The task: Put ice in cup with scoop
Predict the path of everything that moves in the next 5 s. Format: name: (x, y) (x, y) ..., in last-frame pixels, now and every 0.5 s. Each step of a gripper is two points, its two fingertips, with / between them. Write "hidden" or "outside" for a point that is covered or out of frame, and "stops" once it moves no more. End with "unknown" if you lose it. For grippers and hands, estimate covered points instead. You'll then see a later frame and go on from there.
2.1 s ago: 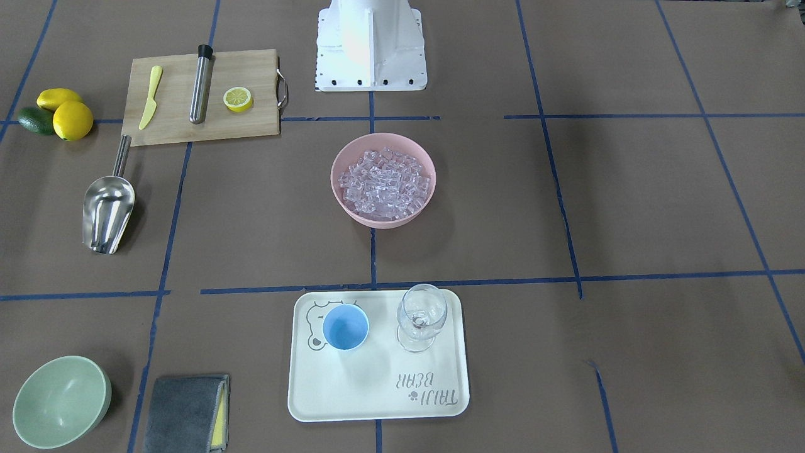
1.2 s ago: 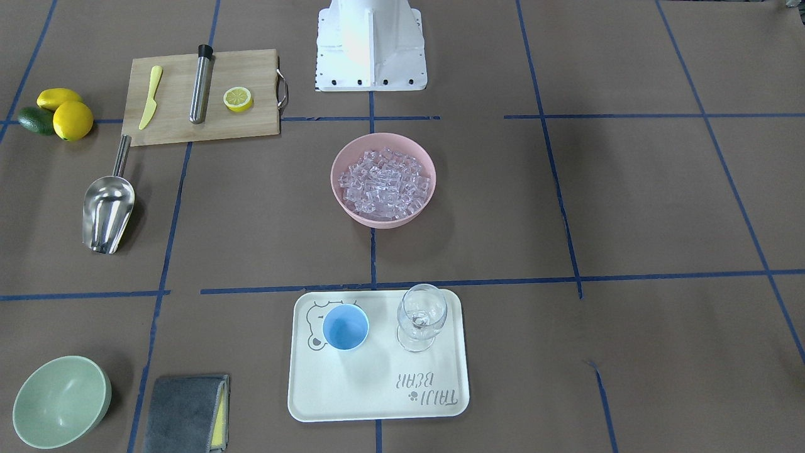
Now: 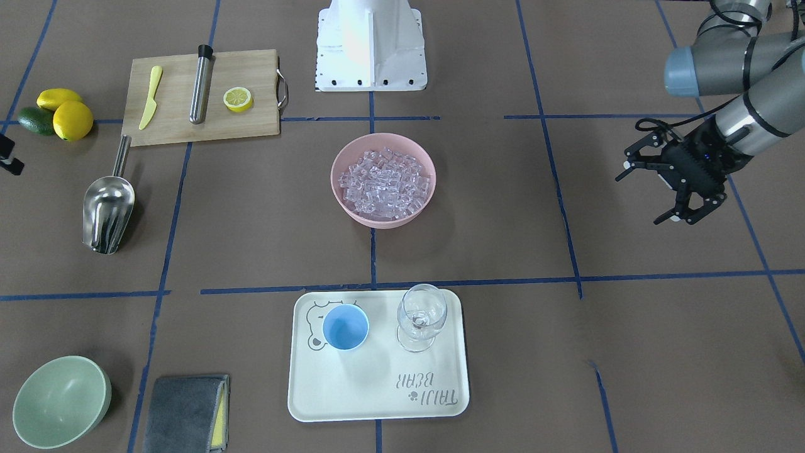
metal scoop: (109, 204) (109, 204) (109, 204) (109, 204) (109, 204) (109, 204) (109, 203) (103, 202) (83, 205) (81, 209) (109, 214)
robot's left gripper: (651, 220)/(616, 181) (596, 220)/(566, 177) (575, 229)/(546, 188) (563, 227)/(536, 186) (558, 227)/(531, 186) (557, 227)/(530, 186) (558, 227)/(530, 186) (557, 226)/(530, 184) (555, 224)/(528, 183) (550, 223)/(523, 181) (533, 216)/(510, 174)
robot's right gripper: (23, 172)/outside (111, 160)/(66, 160) (132, 159)/(89, 159) (145, 158)/(102, 157) (145, 158)/(109, 157) (137, 160)/(120, 160) (136, 160)/(124, 160) (134, 158)/(124, 159) (119, 161)/(108, 163) (99, 170)/(86, 173) (99, 173)/(85, 178)

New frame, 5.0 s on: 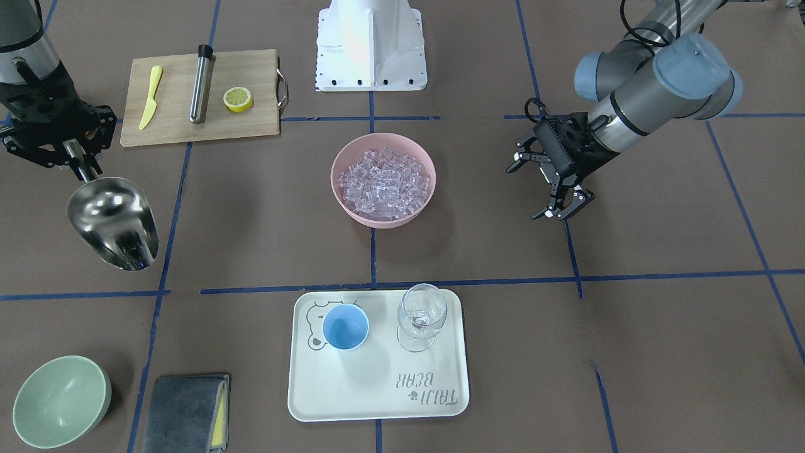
metal scoop: (108, 214) (177, 190) (221, 171) (249, 155) (272, 145) (289, 146) (304, 148) (311, 151) (318, 154) (323, 156) (326, 157)
robot's left gripper: (533, 217)/(510, 174) (478, 197)/(469, 156) (439, 194)/(432, 157) (433, 202)/(425, 165) (437, 209)/(429, 171) stops
robot's right gripper: (99, 173)/(85, 178) (143, 158)/(132, 165) (176, 138)/(167, 146) (195, 116)/(186, 125) (213, 113)/(205, 121) (226, 114)/(221, 123) (243, 119)/(240, 128) (251, 128)/(249, 138) (258, 129)/(257, 139) (271, 131)/(271, 141) (271, 134)/(271, 144)

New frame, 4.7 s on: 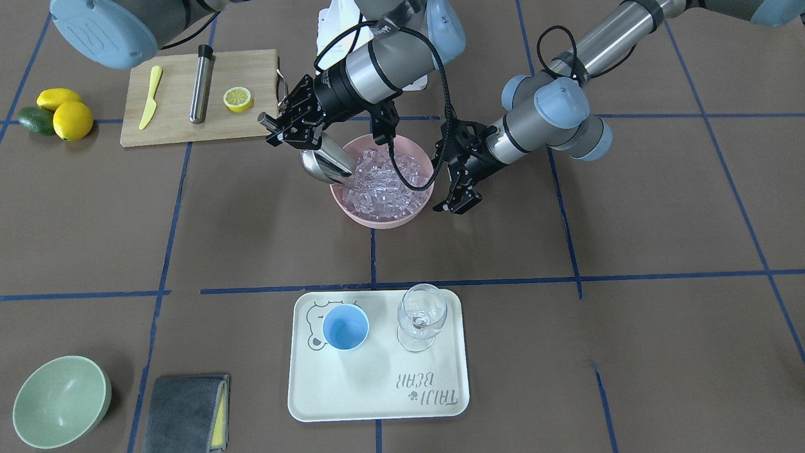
metal scoop: (324, 156) (327, 158) (330, 161) (336, 165) (338, 170) (335, 173) (336, 178) (339, 184) (343, 187) (350, 185) (358, 182)
robot's right gripper: (271, 133)/(270, 142) (273, 134)/(273, 144) (277, 135)/(277, 145) (284, 142)/(284, 152) (287, 154)/(288, 163) (280, 167)/(280, 176) (284, 179)/(284, 187) (290, 186)/(289, 194) (294, 190)/(294, 199) stops

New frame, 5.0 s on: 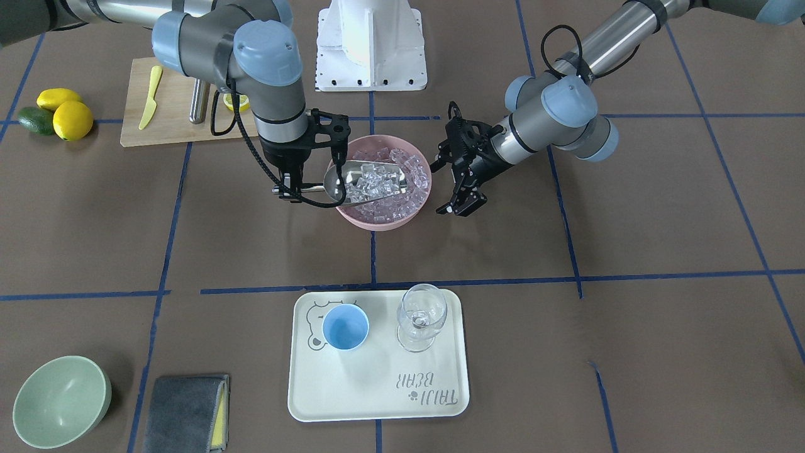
metal scoop: (358, 182) (334, 185) (310, 188) (279, 196) (221, 223) (212, 241) (239, 250) (266, 260) (278, 270) (290, 281) (294, 285)
portion of clear ice cubes: (374, 184) (346, 188) (319, 192) (285, 201) (227, 230) (216, 248) (243, 256) (269, 265) (283, 277) (297, 289) (307, 298)
robot's left gripper: (438, 212)/(429, 174) (444, 214)/(435, 175) (485, 222)/(472, 182) (564, 251)/(535, 211) (690, 270)/(642, 234) (795, 263)/(735, 236) outside/(768, 228) outside/(776, 225) outside/(787, 215) stops
robot's right gripper: (299, 192)/(298, 201) (292, 188)/(291, 198) (277, 185)/(274, 196) (228, 187)/(220, 198) (166, 197)/(155, 207) (159, 198)/(147, 207) (203, 213)/(192, 222) (221, 210)/(210, 219) (233, 208)/(223, 216) (243, 222)/(233, 230) (246, 227)/(236, 236)

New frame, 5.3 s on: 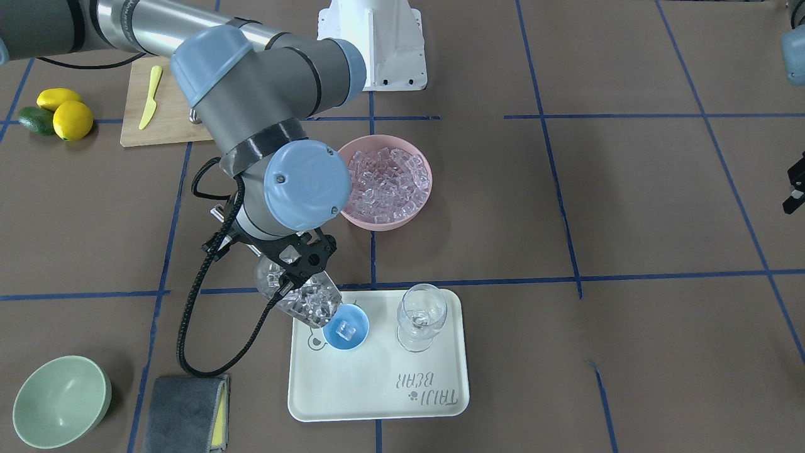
metal scoop: (292, 284) (289, 283) (286, 281) (279, 275) (270, 262) (193, 257) (103, 252) (39, 243) (35, 228) (64, 221) (93, 215)
portion of clear ice cubes: (311, 302) (325, 314) (339, 325) (346, 331) stops
robot's right gripper: (238, 225)/(228, 234) (231, 224)/(222, 233) (228, 225)/(218, 234) (227, 225)/(218, 235) (192, 207)/(183, 217) (87, 196)/(72, 204) (42, 204)/(26, 210) (56, 182)/(41, 184) (79, 178)/(67, 178) (115, 173)/(104, 173) (127, 169)/(116, 169)

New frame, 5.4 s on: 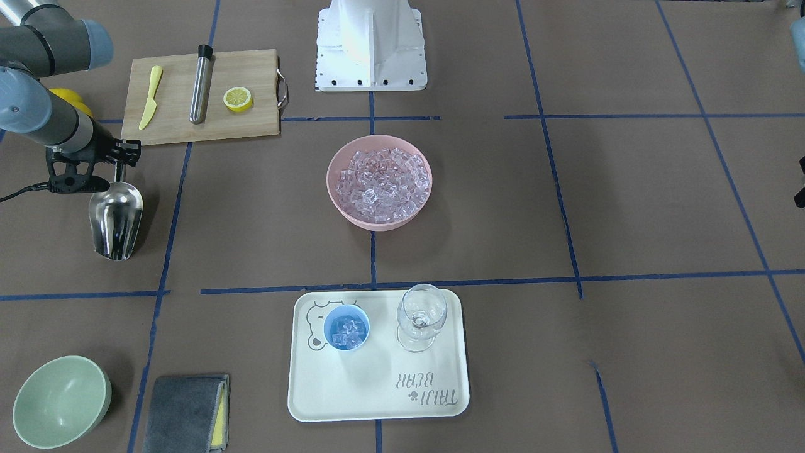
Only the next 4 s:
robot's left gripper: outside/(801, 205) outside/(801, 205) outside/(801, 206) outside/(801, 208) outside outside stops
robot's right gripper: (135, 162)/(125, 162) (141, 163)/(108, 165) (89, 188)/(40, 189) outside outside outside outside outside outside

